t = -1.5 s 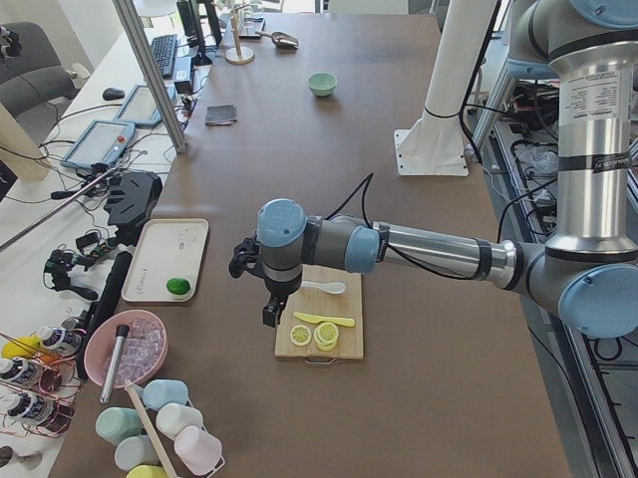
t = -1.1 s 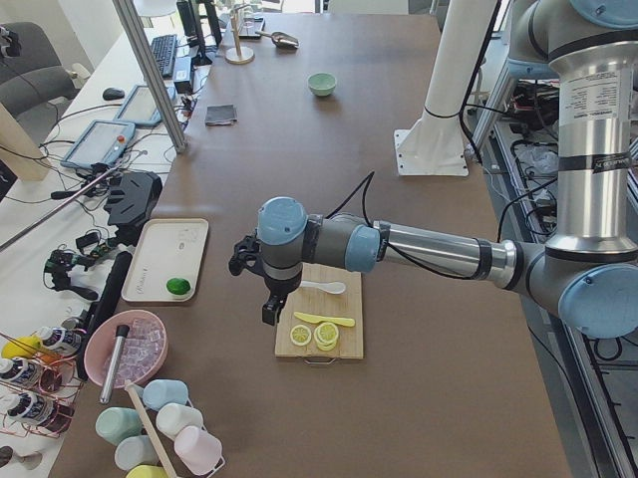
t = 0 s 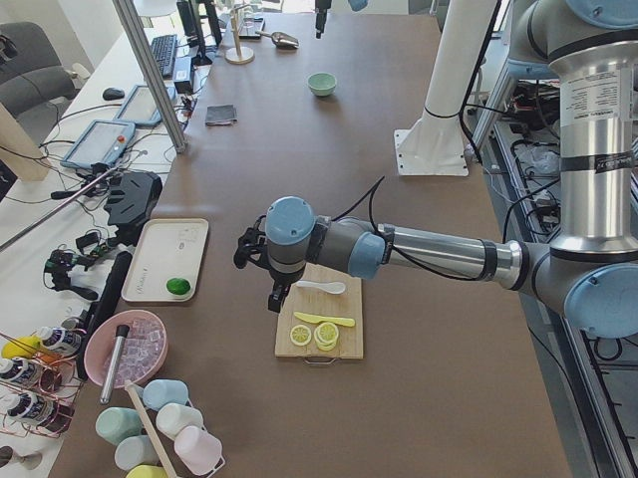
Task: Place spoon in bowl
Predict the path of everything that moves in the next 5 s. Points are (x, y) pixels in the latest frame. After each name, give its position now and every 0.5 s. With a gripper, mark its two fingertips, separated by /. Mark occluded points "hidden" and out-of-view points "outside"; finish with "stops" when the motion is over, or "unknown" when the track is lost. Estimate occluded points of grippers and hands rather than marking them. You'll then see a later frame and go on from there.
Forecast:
green bowl: (322, 85) (322, 85) (322, 85) (321, 85) (319, 89) (316, 93) (319, 107) (326, 124) (333, 132) (338, 139) (342, 145)
robot's left gripper: (279, 304)/(292, 272) (276, 302)/(289, 270) (276, 302)/(289, 270) (276, 303)/(288, 270) (278, 285)/(285, 254) (280, 273)/(286, 245) (286, 276)/(291, 251) (289, 280)/(295, 258) (291, 284)/(296, 263) (293, 286)/(297, 267) (299, 291)/(303, 272)
robot's right gripper: (318, 42)/(321, 37) (317, 65)/(319, 57) (321, 73)/(322, 67) (322, 76)/(323, 72) (322, 76)/(322, 75) (318, 81)/(318, 80) (321, 99)/(321, 99) (331, 116)/(331, 116) (340, 127)/(341, 126) (346, 133)/(346, 132) (347, 135)/(347, 135)

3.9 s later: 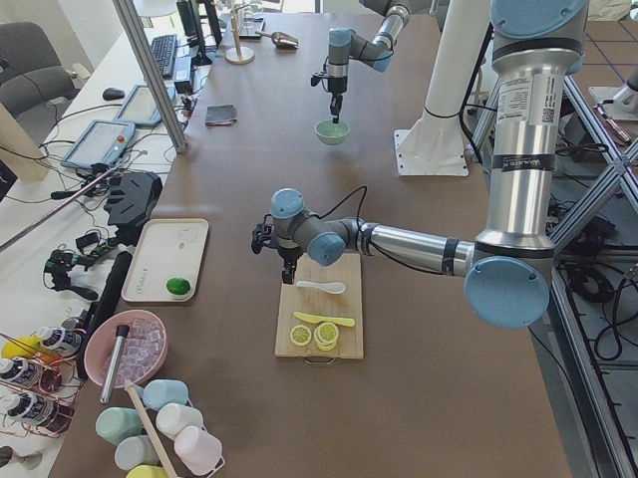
green bowl: (332, 131) (337, 138) (342, 144) (343, 147) stops
white spoon: (323, 287) (323, 287) (323, 287) (323, 287) (323, 284) (321, 245) (319, 206) (317, 168) (328, 156) (338, 144) (339, 144)
robot's left gripper: (291, 284)/(296, 263) (292, 285)/(297, 266) (298, 290)/(302, 271) (306, 295)/(310, 276) (311, 294)/(313, 282) (311, 283)/(312, 278) (304, 234)/(305, 230) (310, 174)/(311, 170) (329, 144)/(329, 141) (335, 145)/(335, 141) (335, 147)/(337, 132)
robot's right gripper: (339, 125)/(339, 125) (345, 132)/(345, 132) (347, 135)/(347, 135) (346, 137)/(347, 133) (341, 125)/(345, 116) (336, 109)/(341, 101) (331, 87)/(336, 80) (326, 69)/(328, 61) (322, 55)/(322, 46) (322, 49)/(322, 40) (324, 48)/(324, 40)

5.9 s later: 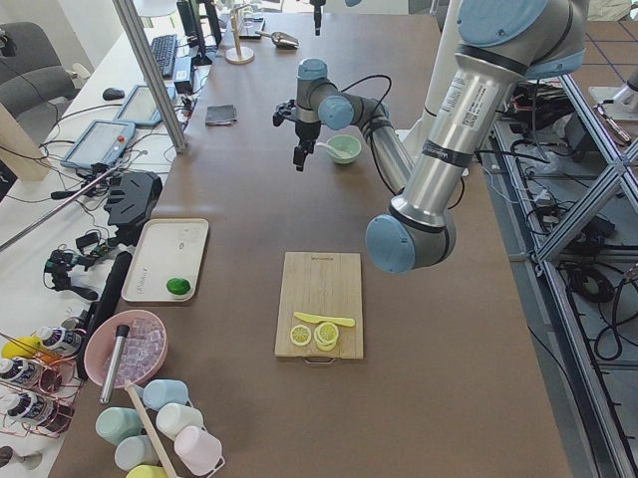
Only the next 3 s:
robot's left gripper: (300, 172)/(310, 156) (276, 230)/(293, 210) (274, 301)/(294, 274) (295, 338)/(311, 306) (292, 338)/(307, 305) (292, 341)/(308, 308) (294, 344)/(309, 310)
robot's right gripper: (317, 34)/(317, 26) (309, 22)/(308, 14) (308, 10)/(306, 2) stops

